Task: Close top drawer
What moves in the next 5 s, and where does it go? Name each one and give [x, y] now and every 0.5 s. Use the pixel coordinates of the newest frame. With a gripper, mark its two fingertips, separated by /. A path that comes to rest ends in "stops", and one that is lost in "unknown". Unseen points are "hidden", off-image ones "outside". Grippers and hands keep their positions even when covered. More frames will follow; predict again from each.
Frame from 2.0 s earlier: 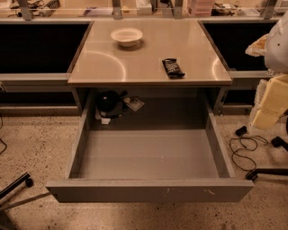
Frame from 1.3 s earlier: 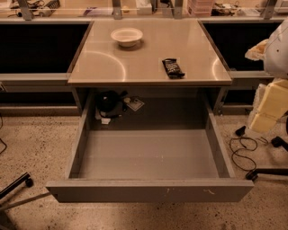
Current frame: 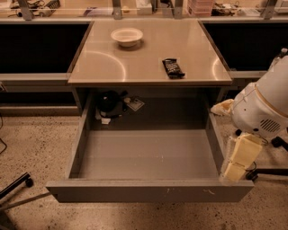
grey drawer: [149, 143] [149, 143] [149, 143] [149, 143] [149, 143] [149, 143] [149, 143] [149, 143] [149, 143] [149, 141] [149, 136]
robot gripper: [211, 110]/[226, 183] [202, 133]/[218, 205] [190, 161]/[213, 228] [190, 164]/[214, 228] [187, 173]/[216, 228] [184, 179]/[214, 228] [181, 186]/[212, 228] [180, 189]/[211, 228] [179, 192]/[208, 228] [177, 189]/[205, 228] [174, 181]/[200, 226]

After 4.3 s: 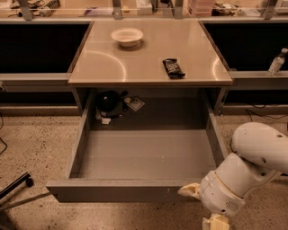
grey drawer: [149, 143] [149, 138] [149, 132] [148, 123] [148, 117] [148, 116] [148, 112] [148, 108] [148, 107] [148, 105] [147, 99]
robot gripper: [178, 192]/[207, 228] [175, 184]/[202, 227] [172, 176]/[197, 224] [169, 160]/[191, 213] [169, 150]/[189, 203] [170, 149]/[188, 201] [171, 142]/[186, 193] [172, 136]/[183, 187] [172, 133]/[182, 185] [170, 130]/[178, 178] [166, 116]/[172, 167]

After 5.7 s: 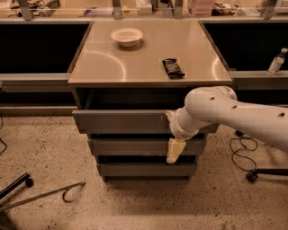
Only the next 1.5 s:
robot gripper: [166, 113]/[170, 162] [168, 115]/[172, 164] [168, 118]/[171, 161] [169, 117]/[172, 157]

